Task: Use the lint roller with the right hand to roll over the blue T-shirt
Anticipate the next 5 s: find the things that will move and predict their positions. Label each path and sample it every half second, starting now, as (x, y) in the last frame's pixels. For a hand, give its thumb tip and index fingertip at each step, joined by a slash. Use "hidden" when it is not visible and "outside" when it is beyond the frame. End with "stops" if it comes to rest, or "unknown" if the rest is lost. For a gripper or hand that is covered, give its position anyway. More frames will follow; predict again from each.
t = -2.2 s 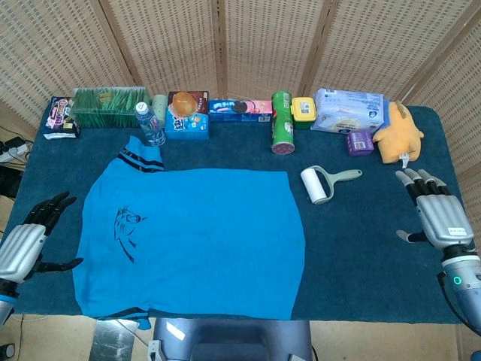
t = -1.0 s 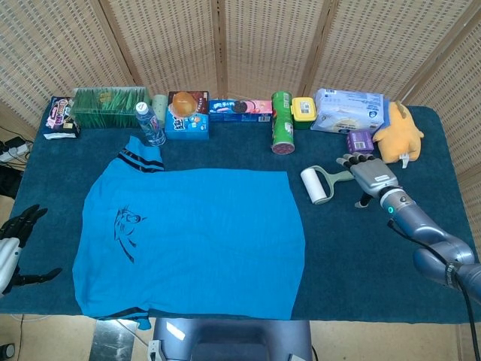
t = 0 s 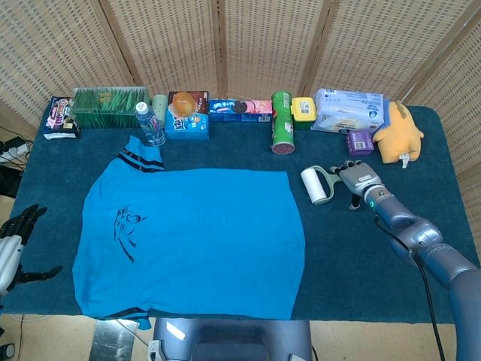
white lint roller with pale green handle: (328, 183) (332, 187) (332, 186) (331, 185) (331, 184) (328, 186) (322, 186) (299, 198) (292, 207) (291, 208) (283, 209)
left robot hand: (62, 267)/(47, 208) (65, 263)/(50, 205) (68, 262)/(55, 204) (69, 262)/(57, 203) (68, 262)/(55, 202) (65, 260)/(53, 201) (69, 259)/(56, 200) (73, 261)/(61, 203) (70, 264)/(56, 205) (67, 265)/(53, 206) (65, 266)/(51, 207)
right robot hand: (350, 208)/(331, 169) (348, 202)/(336, 177) (347, 192)/(338, 179) (345, 188)/(337, 179) (343, 188)/(335, 179) (339, 189)/(332, 179) (331, 189)/(328, 178) (309, 200)/(304, 187) (301, 206)/(293, 194) (299, 206)/(290, 197) (293, 204)/(281, 199)

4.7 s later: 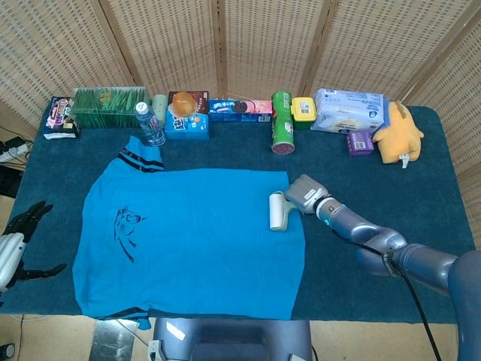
white lint roller with pale green handle: (291, 208) (278, 209) (265, 210) (262, 210) (301, 205) (276, 210) (254, 218) (242, 223) (235, 226) (275, 210) (290, 202)
left robot hand: (66, 265)/(53, 206) (65, 266)/(50, 207) (65, 267)/(49, 209) (63, 267)/(47, 209) (68, 266)/(55, 208) (64, 268)/(48, 211) (62, 268)/(46, 211) (63, 266)/(47, 209) (66, 265)/(50, 208) (75, 265)/(63, 207) (75, 265)/(63, 207)
right robot hand: (298, 206)/(289, 198) (289, 202)/(275, 200) (279, 198)/(262, 201) (278, 187)/(262, 199) (316, 182)/(301, 194) (289, 186)/(277, 198) (266, 193)/(255, 205) (254, 198)/(243, 211) (247, 199)/(236, 212) (288, 185)/(276, 197) (303, 178)/(290, 189)

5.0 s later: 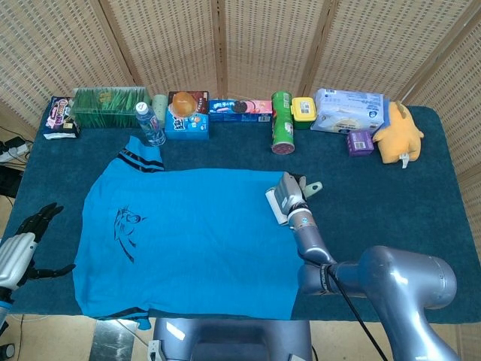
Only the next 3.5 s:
white lint roller with pale green handle: (290, 202) (262, 213) (243, 222) (242, 222) (293, 199) (319, 191) (339, 197) (351, 201)
right robot hand: (303, 178)/(290, 189) (272, 187)/(262, 200) (253, 195)/(243, 208) (251, 194)/(242, 208) (303, 174)/(294, 187) (335, 168)/(322, 177) (348, 161)/(337, 164) (356, 157)/(346, 156)

